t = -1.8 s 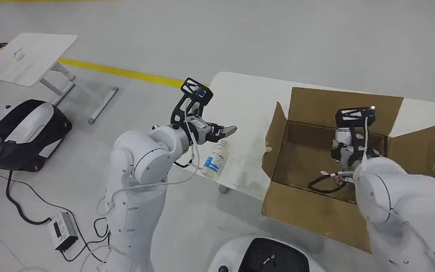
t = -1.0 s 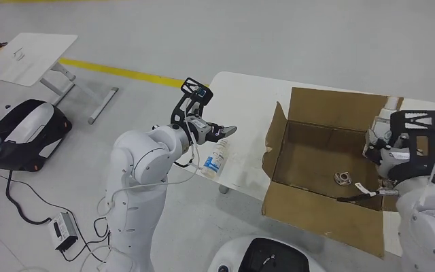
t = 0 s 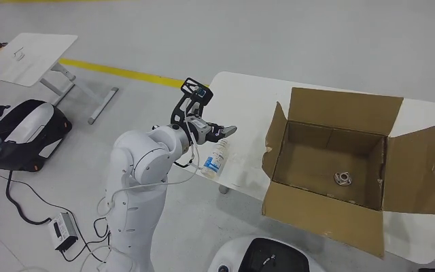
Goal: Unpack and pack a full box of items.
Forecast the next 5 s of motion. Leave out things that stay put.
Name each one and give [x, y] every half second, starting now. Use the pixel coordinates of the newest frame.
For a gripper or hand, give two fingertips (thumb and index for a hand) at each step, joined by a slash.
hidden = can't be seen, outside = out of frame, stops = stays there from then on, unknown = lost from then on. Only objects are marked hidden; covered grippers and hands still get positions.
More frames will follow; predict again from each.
robot's right gripper: outside [413, 230]/[429, 234] [400, 227]/[415, 231] [396, 227]/[411, 230] [382, 224]/[428, 235] [408, 206]/outside outside [391, 147]/[392, 147] [357, 169]/[357, 169] [351, 168]/[352, 168] [348, 171]/[348, 170]

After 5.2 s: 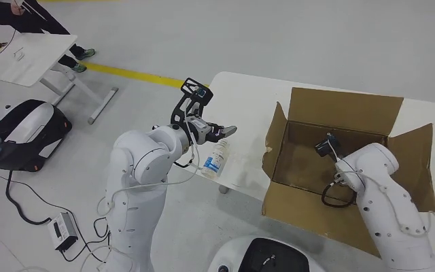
round metal flange: [343, 179] [343, 179] hidden hidden hidden hidden hidden [357, 150] [364, 144] hidden hidden
human hand: [22, 12]/[18, 15] [20, 13]/[16, 16] [19, 13]/[15, 16] [14, 21]/[11, 24] [12, 30]/[10, 34] [13, 33]/[11, 38] [13, 33]/[12, 37] stops
robot's right gripper: [348, 173]/[348, 173] [338, 180]/[356, 171] [339, 182]/[355, 174] [337, 182]/[353, 174] [337, 182]/[348, 176] [334, 179]/[341, 176] [336, 162]/[343, 159] [355, 154]/[364, 151] [355, 154]/[364, 151] [414, 141]/[427, 138] outside

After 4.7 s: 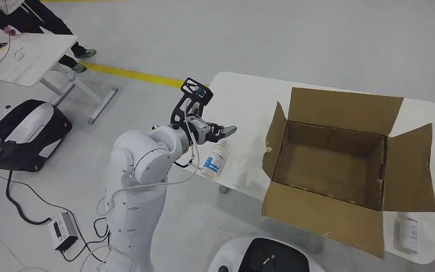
clear bottle with white label: [408, 233] [408, 233] [408, 233] [407, 232] [404, 232] [389, 229] hidden hidden hidden hidden hidden
round metal flange: hidden hidden hidden [427, 223] [422, 226] [418, 228] [417, 228] [417, 228] [417, 227] stops
human hand: [16, 32]/[14, 36] [16, 32]/[14, 36] [17, 32]/[15, 36] [17, 32]/[15, 36] [16, 33]/[14, 37] [16, 33]/[14, 37] [17, 32]/[15, 36] [17, 31]/[15, 35] [15, 29]/[13, 33] [12, 24]/[10, 28] [9, 20]/[7, 24]
robot's left gripper: [200, 107]/[238, 131] [200, 107]/[238, 131] [201, 108]/[238, 131] [200, 107]/[238, 131] [201, 108]/[238, 131] [200, 107]/[238, 131] [200, 107]/[238, 131] [201, 108]/[238, 131] [198, 141]/[229, 159] [201, 152]/[230, 168] [201, 152]/[230, 168]
robot's right gripper: outside outside outside [423, 224]/[434, 225] [419, 227]/[430, 228] [413, 220]/outside outside outside stops

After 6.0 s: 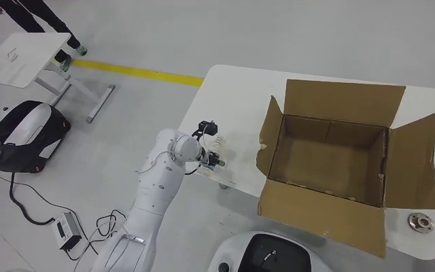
clear bottle with blue and white label: [212, 157] [212, 157] [213, 157] [215, 121] [229, 109] [249, 115] [270, 120] [283, 127] [294, 134] [306, 141] [304, 147]
human hand: [3, 11]/[1, 14] [7, 20]/[6, 24] [4, 36]/[2, 40] [5, 44]/[4, 49] [6, 47]/[5, 52] [6, 46]/[5, 51] [6, 45]/[5, 50] outside outside outside outside
robot's left gripper: [197, 152]/[226, 165] [197, 157]/[225, 168] [206, 160]/[219, 166] [204, 131]/[219, 135] [219, 106]/[233, 114] [220, 107]/[233, 115] [261, 122]/[273, 135] [267, 126]/[279, 140] [282, 128]/[295, 142] [298, 147]/[314, 156] [294, 153]/[311, 158]

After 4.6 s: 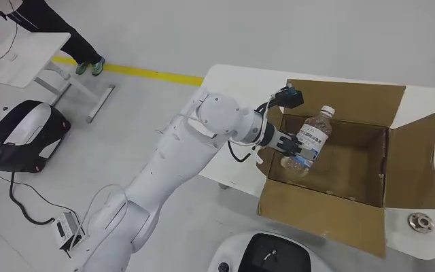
clear bottle with blue and white label: [308, 143] [302, 148] [299, 152] [296, 156] [293, 160] stops
robot's left gripper: [298, 149]/[314, 157] [293, 153]/[311, 159] [282, 144]/[319, 157] [282, 124]/[311, 161] [252, 104]/[284, 137] [249, 104]/[281, 138] stops
robot's right gripper: outside outside outside outside outside outside outside [433, 217]/outside [428, 227]/outside [420, 228]/outside [416, 226]/outside

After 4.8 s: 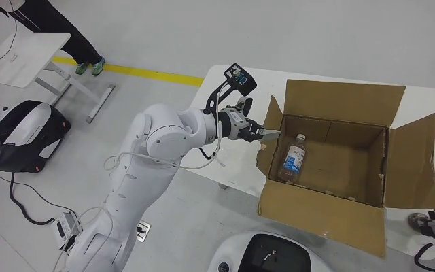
round metal flange: [421, 222] [421, 222] [419, 222] [424, 217] hidden hidden [425, 165] [395, 159] [371, 158] [361, 162] [343, 164]
human hand: outside outside outside [5, 44]/[5, 49] [10, 37]/[6, 42] [15, 42]/[11, 45] [10, 47]/[7, 51] [12, 51]/[8, 56] stops
robot's left gripper: [249, 104]/[281, 138] [249, 104]/[281, 138] [249, 104]/[281, 138] [249, 104]/[281, 138] [249, 104]/[281, 138] [249, 104]/[281, 138] [224, 85]/[262, 112] stops
robot's right gripper: [417, 226]/outside [415, 227]/outside [414, 227]/[433, 222] [419, 223]/[428, 221] outside outside outside [392, 161]/[402, 155] [364, 161]/[374, 158] [362, 162]/[371, 159] [336, 166]/[343, 163]

